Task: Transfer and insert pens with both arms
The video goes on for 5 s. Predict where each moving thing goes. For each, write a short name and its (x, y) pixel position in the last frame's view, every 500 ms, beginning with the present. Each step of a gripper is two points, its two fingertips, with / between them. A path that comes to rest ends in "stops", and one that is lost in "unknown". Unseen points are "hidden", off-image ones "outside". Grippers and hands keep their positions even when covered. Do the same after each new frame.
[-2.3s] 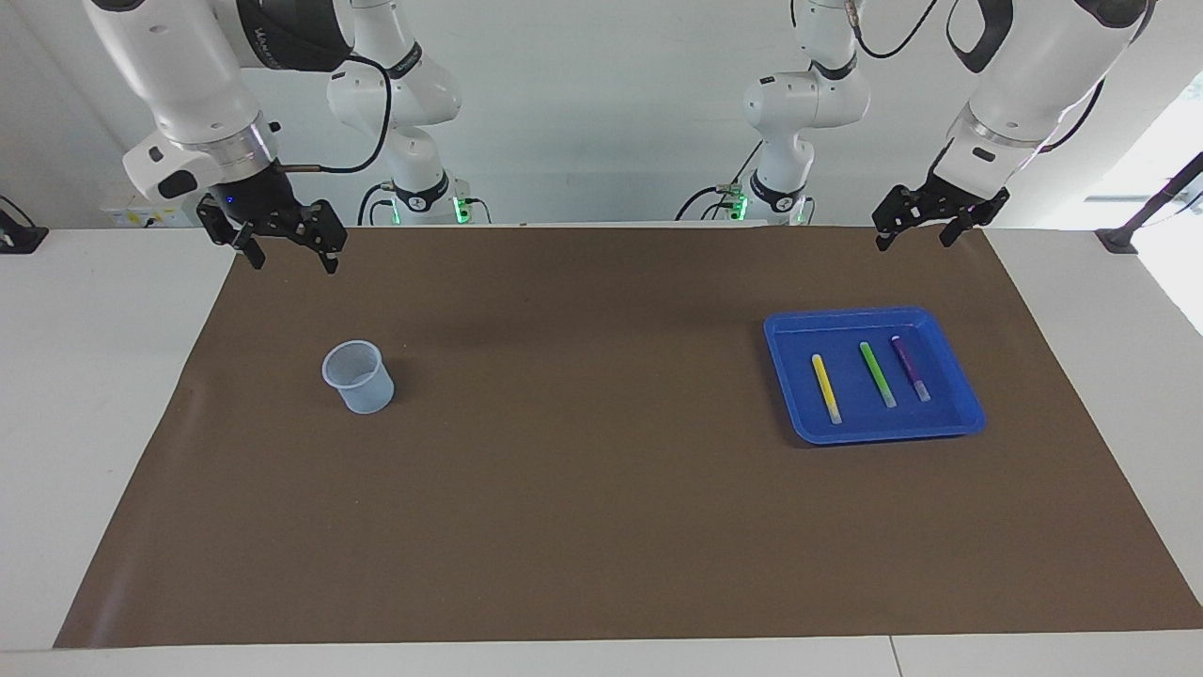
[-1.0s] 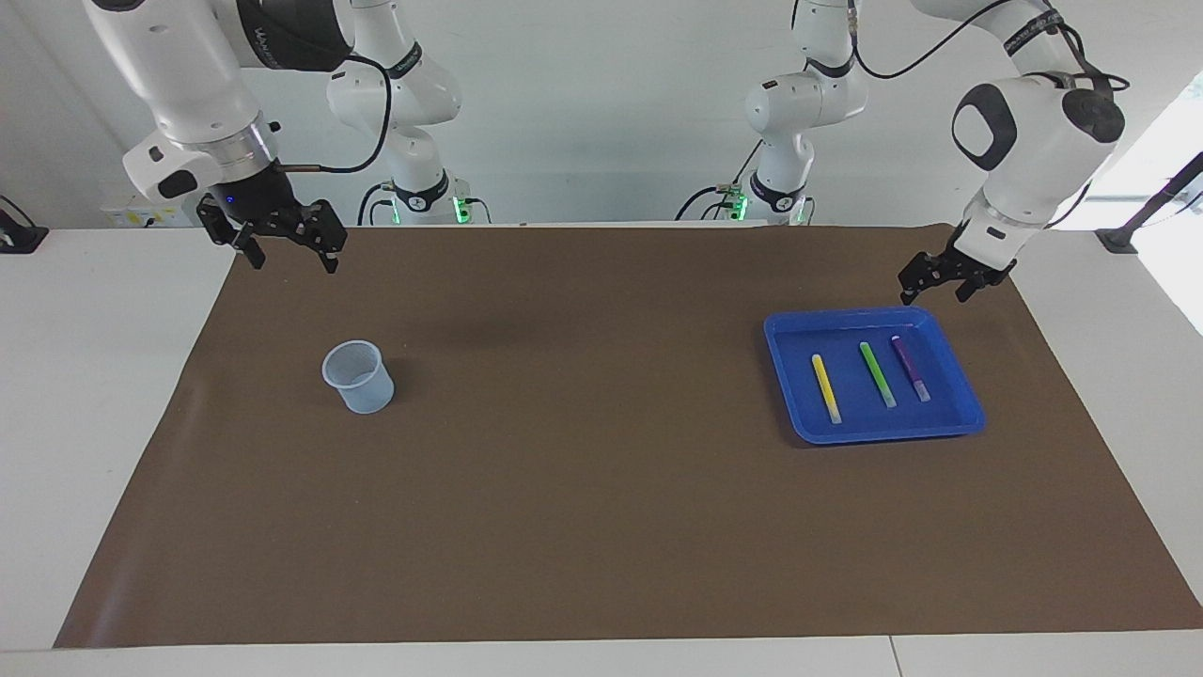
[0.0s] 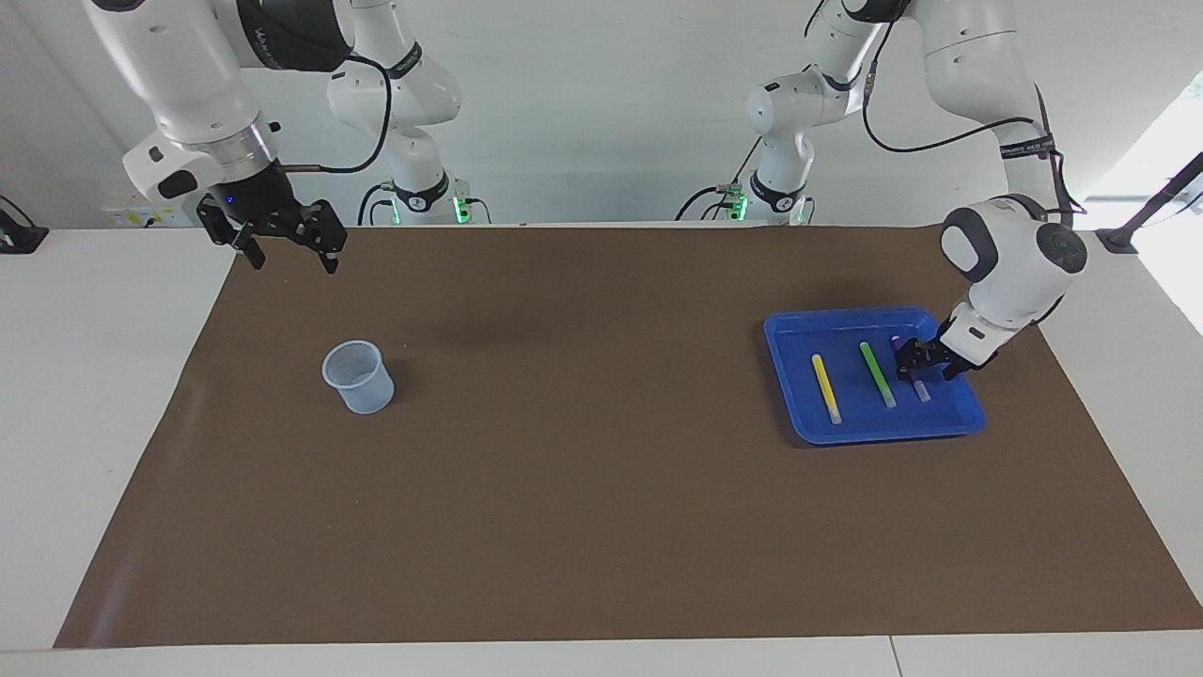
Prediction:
purple pen: (910, 369) (910, 369) (912, 369) (917, 368) (922, 359) (888, 340) (853, 320) (788, 302) (703, 283) (639, 268) (635, 266)
robot's left gripper: (902, 378)/(946, 378) (906, 385)/(938, 385) (912, 389)/(932, 389) (919, 390)/(928, 390) (935, 380)/(944, 380) (931, 361)/(940, 359) (882, 345)/(885, 339) (806, 320)/(805, 312) (710, 301)/(708, 292) (648, 287)/(646, 277) (642, 282)/(639, 272)
robot's right gripper: (262, 263)/(331, 267) (262, 263)/(331, 267) (262, 263)/(331, 267) (262, 263)/(330, 267) (261, 263)/(329, 267) (262, 263)/(331, 267) (273, 265)/(340, 268) (336, 261)/(399, 264) (449, 241)/(502, 244) (530, 239)/(584, 237) (567, 239)/(623, 234)

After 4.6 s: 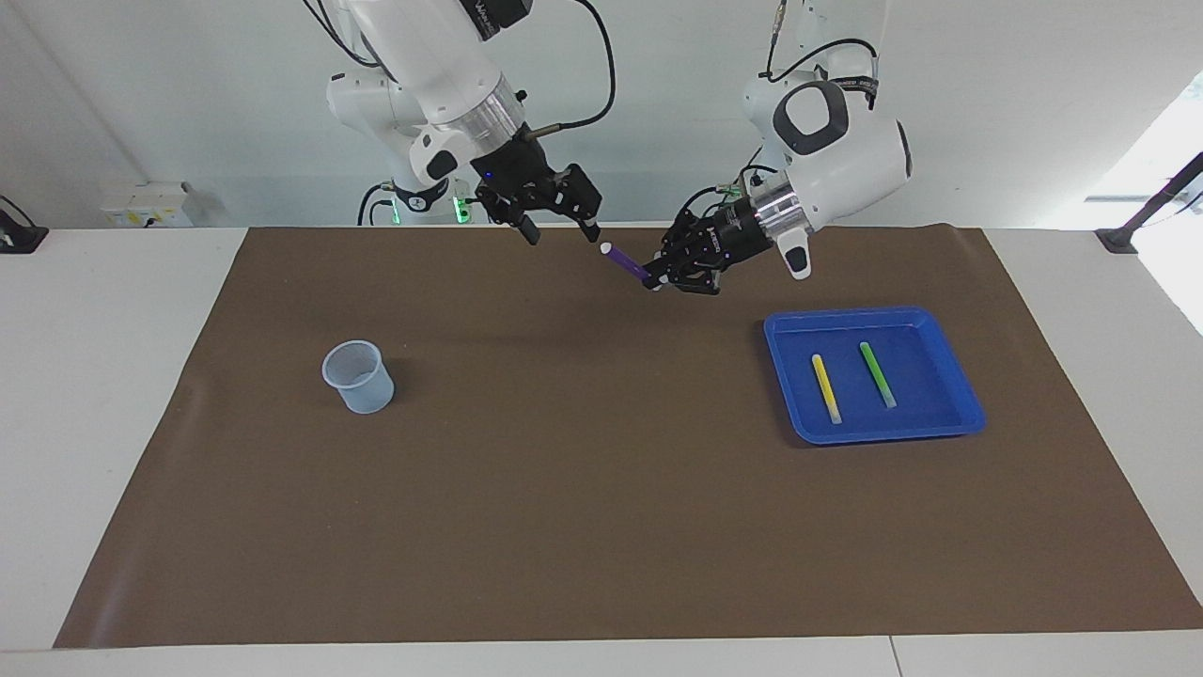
purple pen: (633, 267) (635, 266) (634, 264) (633, 263) (633, 264) (625, 268) (568, 290) (466, 311) (367, 327) (348, 348) (333, 366)
robot's left gripper: (644, 286)/(642, 276) (642, 281)/(639, 272) (640, 281)/(637, 271) (640, 282)/(637, 272) (641, 283)/(637, 274) (641, 283)/(637, 273) (656, 291)/(640, 250) (664, 294)/(643, 244) (675, 299)/(653, 249) (736, 301)/(729, 256) (792, 308)/(808, 271)
robot's right gripper: (539, 239)/(594, 236) (569, 238)/(626, 232) (576, 244)/(634, 234) (580, 253)/(633, 242) (610, 252)/(621, 249) (610, 252)/(621, 249) (554, 277)/(566, 277) (452, 306)/(464, 306) (343, 315)/(355, 314) (315, 339)/(326, 337) (318, 357)/(329, 356)

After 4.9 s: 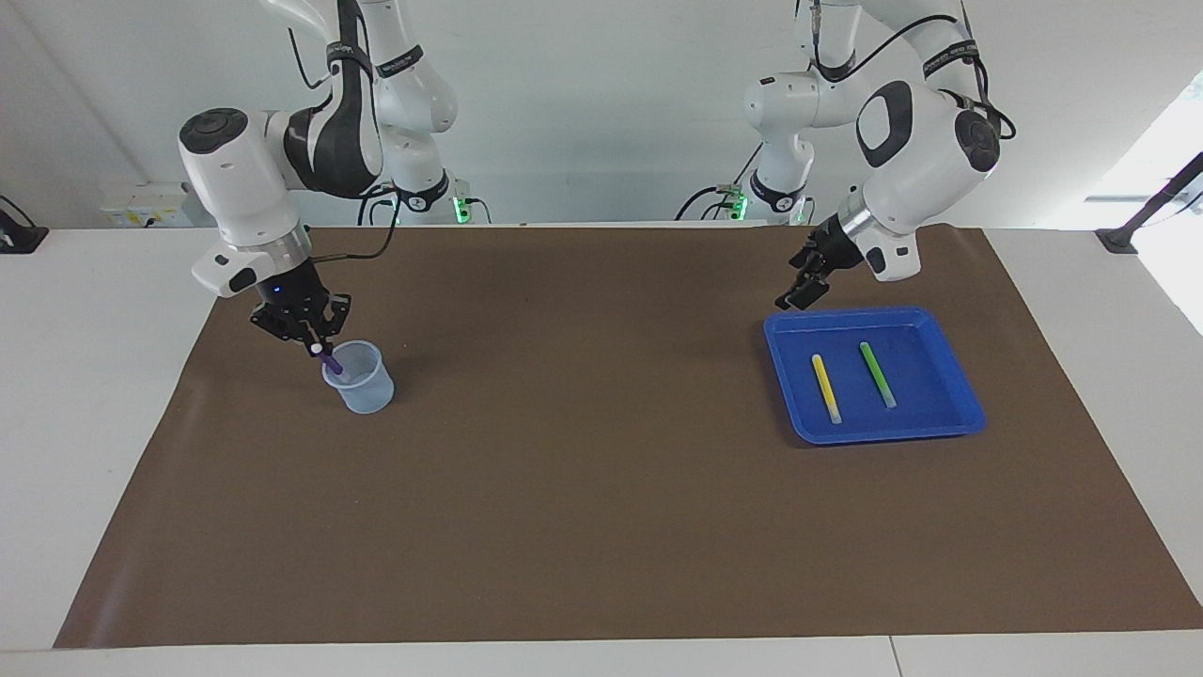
purple pen: (333, 365) (334, 373) (341, 379) (351, 380) stops
green pen: (878, 374) (878, 374) (878, 374) (878, 374) (878, 374) (878, 374) (883, 371) (884, 357) (840, 330) (758, 295) (689, 265)
robot's left gripper: (781, 306)/(792, 268) (837, 323)/(869, 299) (860, 368)/(903, 359) (861, 381)/(905, 377) (865, 383)/(903, 383) (876, 386)/(889, 386) (879, 386)/(888, 386) (885, 369)/(892, 367) (852, 347)/(855, 341) (756, 306)/(756, 298) (687, 271)/(688, 263)
robot's right gripper: (317, 353)/(328, 352) (323, 365)/(334, 364) (318, 366)/(329, 365) (303, 366)/(342, 362) (282, 359)/(341, 354) (275, 321)/(338, 320) (305, 306)/(370, 306) (325, 297)/(391, 296) (323, 287)/(391, 286) (312, 281)/(380, 281) (314, 278)/(382, 278)

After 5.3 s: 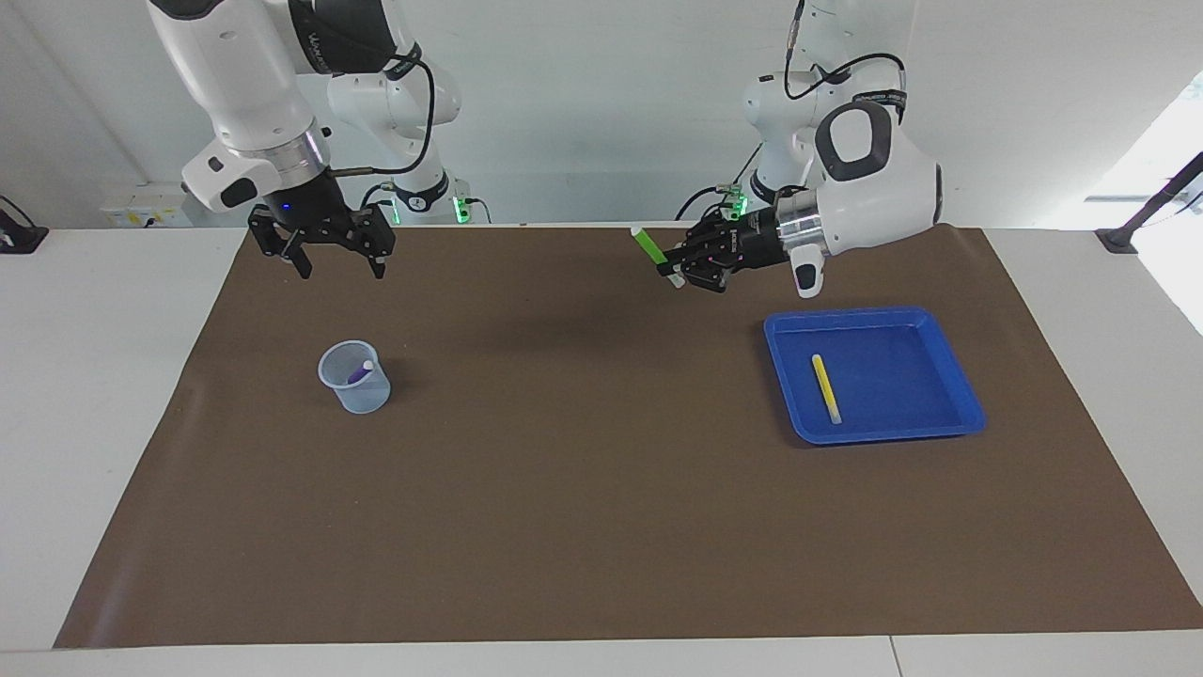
green pen: (658, 258) (639, 260) (641, 261) (643, 261) (643, 263) (644, 263) (643, 265) (643, 265) (588, 285) (475, 315) (360, 335)
robot's left gripper: (658, 272)/(659, 264) (640, 275)/(640, 267) (642, 276)/(641, 268) (643, 276)/(643, 268) (645, 278)/(644, 269) (645, 278)/(644, 269) (646, 280)/(645, 272) (647, 281)/(645, 271) (659, 296)/(652, 249) (663, 298)/(655, 251) (695, 316)/(700, 276)
robot's right gripper: (310, 272)/(378, 272) (318, 264)/(387, 263) (434, 245)/(497, 235) (533, 240)/(594, 227) (577, 257)/(636, 243) (599, 252)/(656, 236) (628, 257)/(640, 253) (629, 256)/(640, 253) (577, 274)/(589, 272) (456, 305)/(468, 304) (332, 323)/(344, 322)

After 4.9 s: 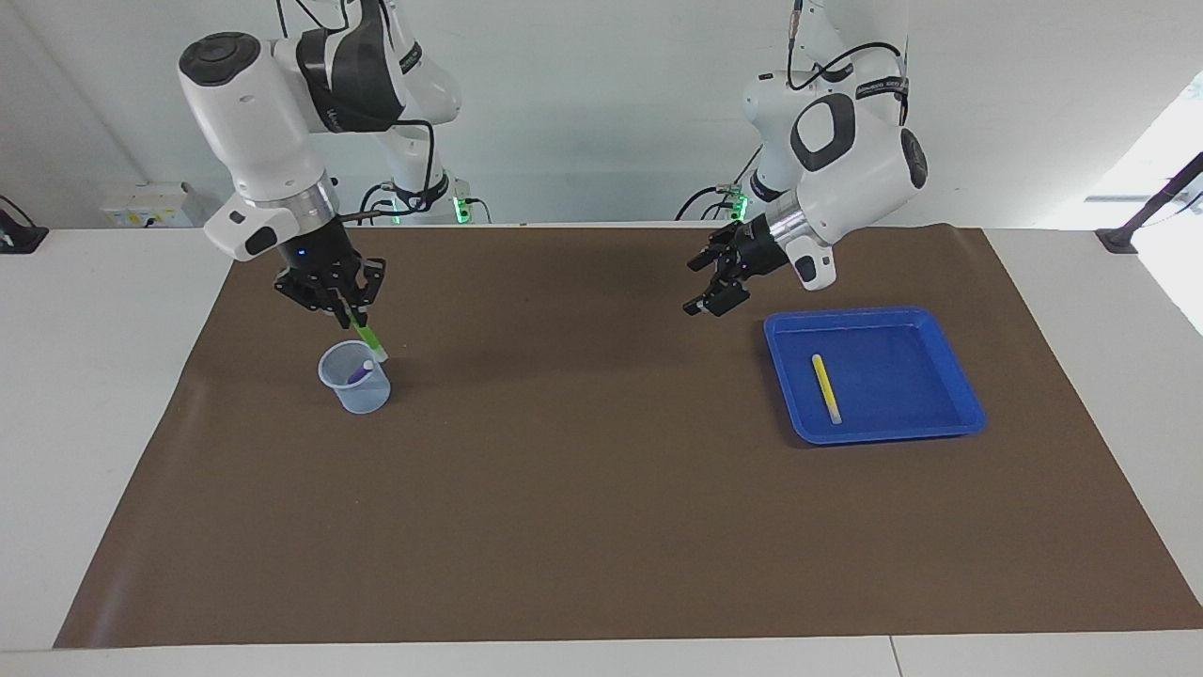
green pen: (367, 335) (331, 337) (340, 351) (347, 362) (352, 359) (353, 357) stops
yellow pen: (825, 389) (825, 389) (825, 389) (825, 389) (825, 389) (825, 389) (828, 389) (832, 389) (840, 388) (848, 379) (835, 358)
robot's left gripper: (688, 312)/(691, 272) (727, 326)/(736, 288) (794, 339)/(814, 311) (827, 357)/(863, 340) (821, 377)/(863, 367) (813, 392)/(848, 385) (819, 393)/(839, 389) (825, 392)/(833, 391) (834, 393)/(842, 391) (844, 384)/(852, 382) (834, 361)/(839, 356)
robot's right gripper: (347, 324)/(359, 322) (316, 330)/(328, 329) (330, 342)/(341, 341) (340, 358)/(351, 357) (328, 360)/(360, 357) (290, 342)/(352, 336) (251, 296)/(319, 295) (240, 270)/(310, 272) (252, 255)/(319, 260) stops

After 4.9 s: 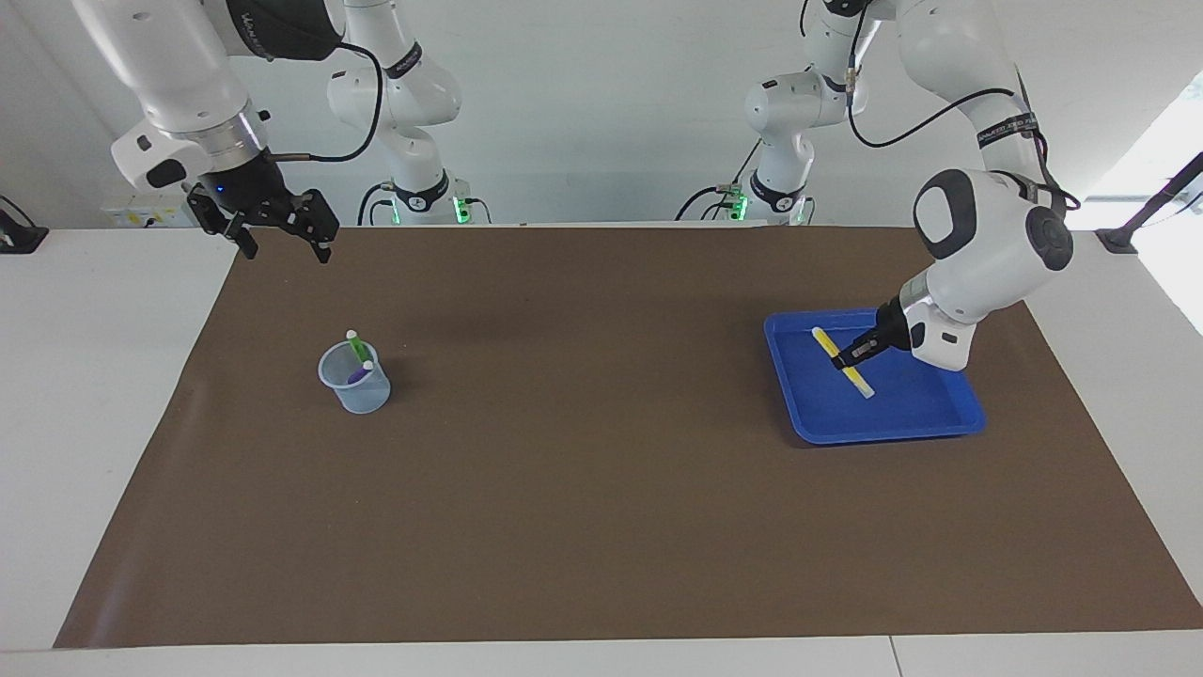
yellow pen: (842, 363) (802, 335) (741, 293) (664, 263) (655, 266) (650, 267) (651, 267) (650, 270) (600, 287) (479, 311) (360, 331)
robot's left gripper: (838, 367)/(844, 363) (800, 341)/(801, 333) (736, 297)/(735, 288) (661, 272)/(661, 262) (651, 273)/(649, 264) (648, 275)/(646, 266) (649, 276)/(647, 266) (652, 277)/(649, 267) (666, 289)/(653, 245) (686, 303)/(672, 254) (730, 323)/(723, 280)
robot's right gripper: (255, 253)/(323, 257) (264, 252)/(332, 254) (395, 251)/(454, 240) (538, 251)/(596, 235) (590, 264)/(650, 248) (604, 263)/(663, 244) (630, 263)/(659, 254) (640, 262)/(651, 258) (607, 277)/(618, 275) (466, 304)/(478, 302) (337, 323)/(350, 320)

